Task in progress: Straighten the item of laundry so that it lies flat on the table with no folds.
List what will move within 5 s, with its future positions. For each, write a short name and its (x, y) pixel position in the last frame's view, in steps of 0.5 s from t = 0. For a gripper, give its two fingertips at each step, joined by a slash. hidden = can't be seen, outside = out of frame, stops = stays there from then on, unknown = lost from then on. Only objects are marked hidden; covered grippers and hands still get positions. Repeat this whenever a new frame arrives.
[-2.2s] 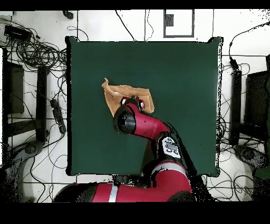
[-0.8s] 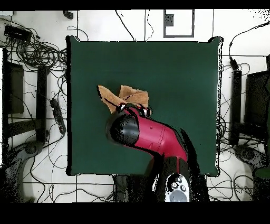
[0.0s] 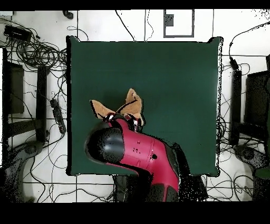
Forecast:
tan towel: (121, 113) (121, 123) (126, 121) (136, 117) (142, 112) (142, 109) (143, 106) (143, 102) (143, 95) (144, 89) (144, 87)
gripper: (129, 114)/(129, 114) (128, 122)/(128, 122) (131, 122)/(132, 122) (148, 114)/(149, 114) (158, 106)/(158, 106) (160, 93)/(160, 93) (155, 86)/(156, 86) (156, 73)/(156, 73) (154, 63)/(154, 63) (149, 53)/(149, 53) (148, 51)/(148, 51)

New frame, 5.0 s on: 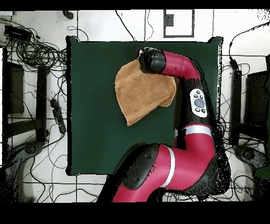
gripper: (148, 51)/(148, 51) (149, 44)/(157, 46) (150, 45)/(158, 47) (144, 52)/(152, 53) (137, 58)/(146, 59) (135, 66)/(145, 67) (137, 71)/(146, 72) (136, 77)/(145, 78) (134, 88)/(142, 89) (132, 95)/(140, 96) (130, 99)/(137, 100)

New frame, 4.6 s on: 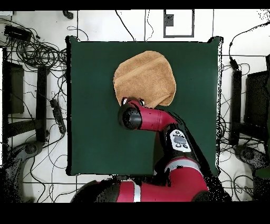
gripper: (131, 97)/(139, 98) (128, 100)/(136, 101) (124, 103)/(131, 104) (126, 105)/(134, 107) (128, 107)/(136, 109) (128, 105)/(136, 107) (129, 103)/(134, 104) (132, 101)/(132, 101) (132, 101)/(132, 101) (132, 103)/(132, 103) (128, 104)/(128, 104)

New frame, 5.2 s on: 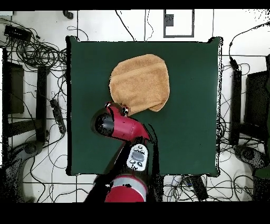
tan towel: (138, 86) (120, 93) (114, 94) (115, 94) (110, 96) stops
gripper: (123, 103)/(123, 104) (98, 104)/(98, 104) (96, 103)/(96, 103) (110, 92)/(118, 97) (114, 89)/(122, 94) (121, 89)/(128, 94) (133, 90)/(140, 95) (137, 96)/(143, 101) (131, 103)/(138, 107) (131, 106)/(138, 110) (133, 110)/(140, 115)

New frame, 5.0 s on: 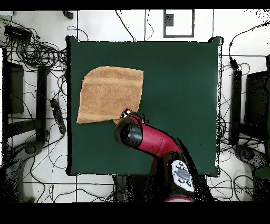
tan towel: (110, 96) (110, 96) (110, 96) (110, 96) (112, 97) (127, 105) (147, 112) (150, 112) stops
gripper: (133, 110)/(140, 115) (133, 112)/(140, 117) (129, 117)/(134, 119) (130, 117)/(130, 117) (132, 117)/(132, 117) (154, 121)/(154, 121) (181, 119)/(181, 119) (182, 116)/(182, 116) (174, 111)/(181, 115) (174, 110)/(181, 113) (174, 108)/(182, 111)

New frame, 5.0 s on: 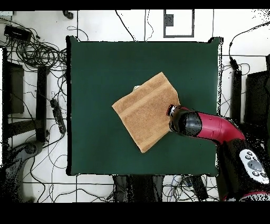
tan towel: (150, 112) (150, 112) (150, 112) (150, 112) (150, 112) (150, 112) (150, 112) (150, 111) (150, 111) (148, 110) (148, 105)
gripper: (174, 108)/(182, 111) (179, 106)/(188, 110) (180, 98)/(189, 102) (161, 86)/(170, 90) (151, 89)/(159, 91) (147, 91)/(155, 94) (149, 91)/(154, 94) (152, 92)/(152, 92) (152, 92)/(152, 92) (148, 93)/(148, 93) (149, 86)/(149, 86)

